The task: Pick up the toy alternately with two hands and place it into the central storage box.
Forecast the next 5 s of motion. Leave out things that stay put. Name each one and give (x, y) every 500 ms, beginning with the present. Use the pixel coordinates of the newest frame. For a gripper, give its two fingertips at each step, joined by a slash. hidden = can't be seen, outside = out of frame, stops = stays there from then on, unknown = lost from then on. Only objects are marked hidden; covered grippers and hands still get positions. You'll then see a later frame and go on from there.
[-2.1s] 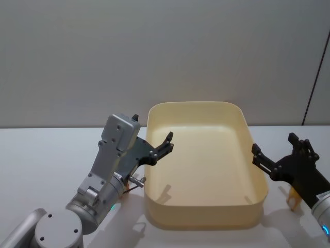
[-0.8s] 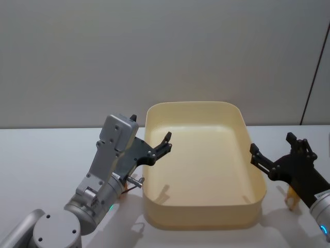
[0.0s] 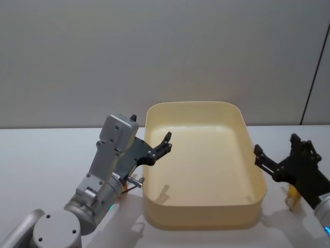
tan toy sheep: (296, 186) (296, 186) (296, 186) (297, 184) (296, 182) (286, 178) (290, 167) (296, 134) (270, 123) (225, 169) (203, 189)
robot's right gripper: (257, 146)/(292, 135) (284, 160)/(320, 151) (290, 180)/(325, 173) (289, 187)/(322, 181) (280, 183)/(305, 178) (283, 181)/(295, 178) (289, 170)/(300, 167) (295, 136)/(307, 133) (271, 117)/(282, 112) (224, 126)/(240, 116) (210, 131)/(236, 114)

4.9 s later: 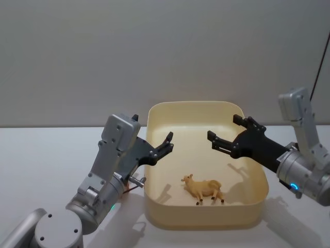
black toy panther: (298, 159) hidden (298, 159) (298, 159) (298, 159) (298, 159) (299, 158) (297, 157) (292, 150) (278, 129) (246, 111)
robot's right gripper: (208, 132)/(232, 116) (238, 123)/(267, 107) (292, 133)/(325, 121) (305, 160)/outside (300, 167)/outside (290, 163)/(321, 156) (281, 159)/(310, 152) (281, 155)/(299, 151) (284, 149)/(294, 147) (273, 125)/(283, 122) (243, 106)/(253, 102)

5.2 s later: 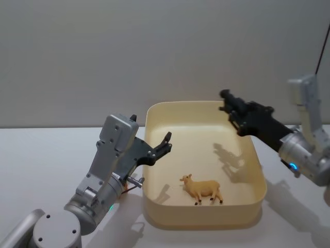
black toy panther: (234, 104) (208, 137) (193, 157) stops
robot's left gripper: (132, 118)/(165, 134) (132, 117)/(165, 134) (132, 118)/(165, 134) (132, 118)/(165, 134) (125, 120)/(159, 135) (91, 142)/(128, 154) (82, 173)/(117, 185) (88, 186)/(120, 201) (94, 177)/(125, 194) (101, 171)/(129, 189) (106, 170)/(132, 186)
robot's right gripper: (228, 104)/(236, 100) (196, 112)/(209, 102) (195, 112)/(218, 95) (227, 107)/(252, 93) (241, 112)/(266, 99) (245, 113)/(270, 101) stops

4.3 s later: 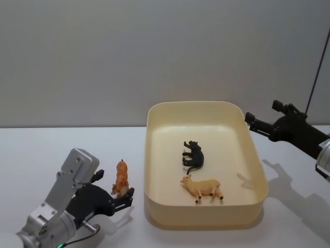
orange toy tiger: (120, 181) (121, 180) (121, 179) (121, 178) (114, 169) (107, 142) (121, 121) (147, 116) (160, 140) (158, 181) (159, 182)
robot's left gripper: (99, 173)/(127, 190) (105, 170)/(132, 187) (110, 171)/(130, 183) (116, 174)/(124, 180) (107, 171)/(116, 176) (96, 137)/(105, 143) (113, 112)/(121, 119) (139, 106)/(146, 114) (161, 112)/(166, 121) (167, 111)/(177, 132) (167, 109)/(180, 137)

